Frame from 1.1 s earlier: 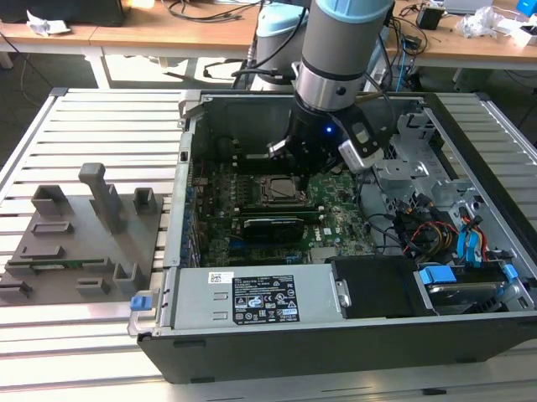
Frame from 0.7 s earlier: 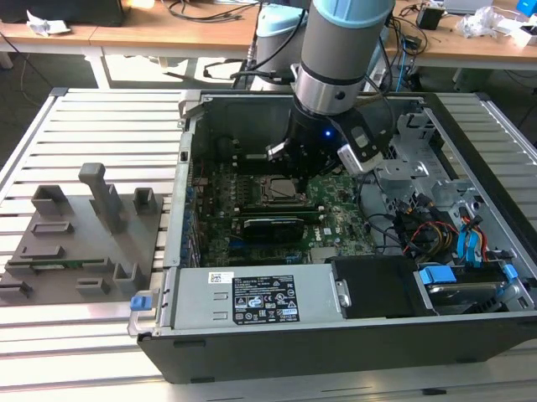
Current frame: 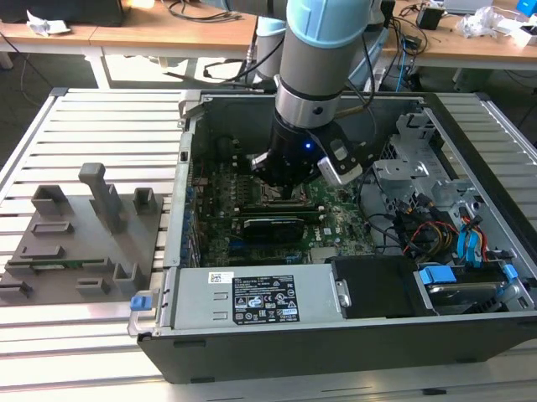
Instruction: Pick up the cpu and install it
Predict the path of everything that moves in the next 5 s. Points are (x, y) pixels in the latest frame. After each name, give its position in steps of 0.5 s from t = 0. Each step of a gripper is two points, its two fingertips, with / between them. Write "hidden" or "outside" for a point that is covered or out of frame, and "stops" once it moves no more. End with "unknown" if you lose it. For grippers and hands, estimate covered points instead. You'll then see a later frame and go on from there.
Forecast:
gripper: (282, 206)/(282, 206) (279, 209)/(278, 209) (274, 213)/(274, 213) (269, 215)/(269, 215) (265, 215)/(265, 215) (261, 215)/(261, 215) (260, 213)/(259, 213) (259, 211)/(259, 211) (258, 209)/(258, 209) (267, 204)/(267, 204) (279, 202)/(279, 202)

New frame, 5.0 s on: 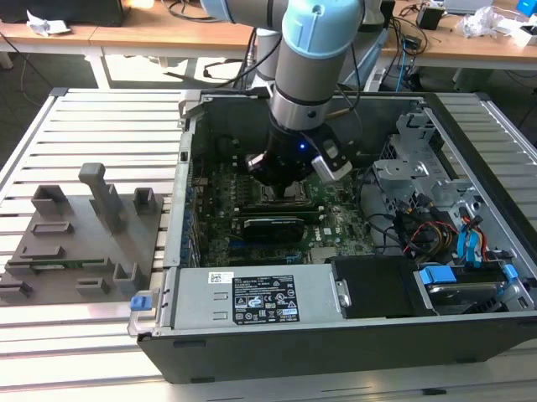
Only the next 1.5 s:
gripper: (279, 202)/(279, 202) (288, 201)/(287, 201) (289, 197)/(289, 197) (290, 190)/(290, 191)

